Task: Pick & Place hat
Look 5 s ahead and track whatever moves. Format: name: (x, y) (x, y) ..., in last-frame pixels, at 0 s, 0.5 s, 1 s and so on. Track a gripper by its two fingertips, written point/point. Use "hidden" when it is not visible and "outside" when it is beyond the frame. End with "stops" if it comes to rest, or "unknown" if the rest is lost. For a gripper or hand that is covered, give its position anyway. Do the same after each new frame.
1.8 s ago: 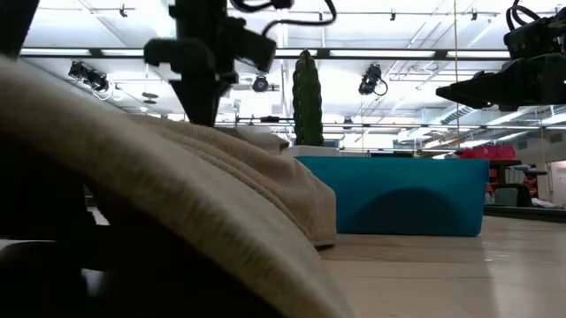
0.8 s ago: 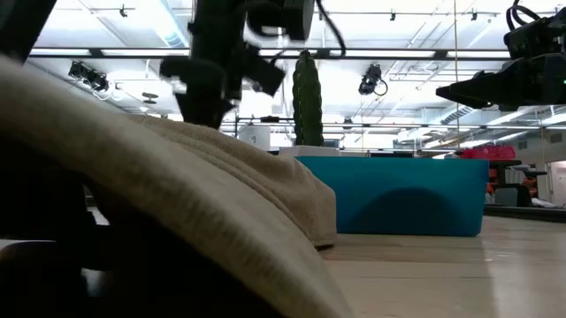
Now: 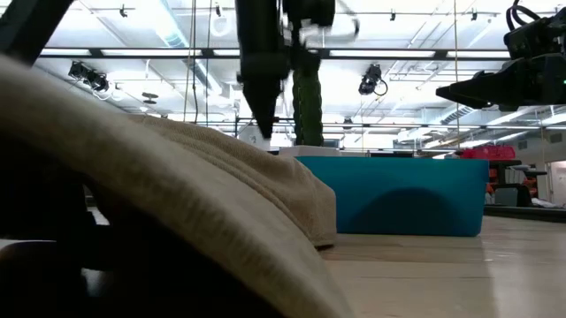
robot's left gripper: (262, 140)/(262, 140) (241, 204)/(241, 204) (242, 144)/(242, 144) (175, 135)/(175, 135) (187, 168)/(187, 168) (168, 171)/(168, 171) (207, 119)/(207, 120) (235, 51)/(226, 22) (235, 52)/outside (164, 151)/(96, 80) (104, 113)/(102, 111)

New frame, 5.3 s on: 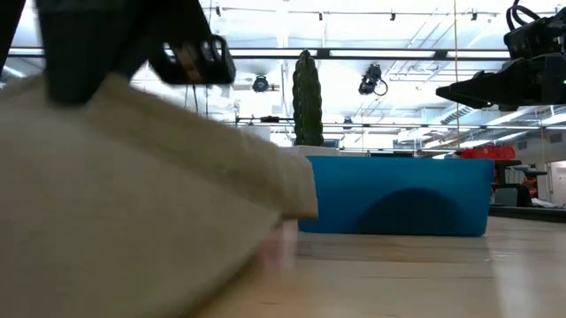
beige baseball cap: (131, 194) (166, 186) (200, 178) (227, 172) (223, 177) (221, 172) (221, 172) (219, 173) (213, 176) (216, 174) (219, 173)
pink plastic bin: (195, 191) (195, 191) (195, 191) (194, 191) (191, 191) (187, 191) (187, 191) (185, 191) (181, 190) (184, 190) (187, 191)
robot's left gripper: (81, 91)/(80, 90) (169, 12)/(169, 11) (223, 79)/(223, 79) (223, 158)/(223, 158) (223, 174)/(223, 173) (227, 125)/(226, 123) (177, 125)/(177, 125) (192, 174)/(192, 174) (182, 183)/(182, 183) (231, 134)/(231, 134) (278, 133)/(278, 133)

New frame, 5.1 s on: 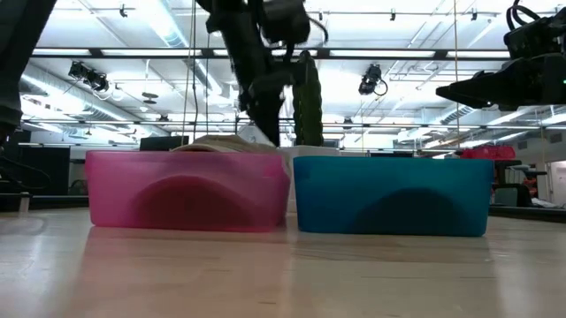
robot's left gripper: (274, 145)/(274, 145) (257, 193)/(257, 193) (267, 135)/(267, 135) (262, 80)/(263, 79) outside outside outside (110, 2)/outside (109, 3)/(106, 1) (126, 17)/(124, 15) (133, 50)/(131, 48)

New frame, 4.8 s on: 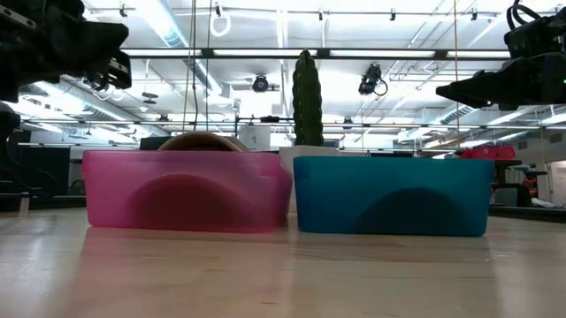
robot's left gripper: (128, 30)/(126, 28) (134, 64)/(133, 63) (136, 59)/(134, 58) stops

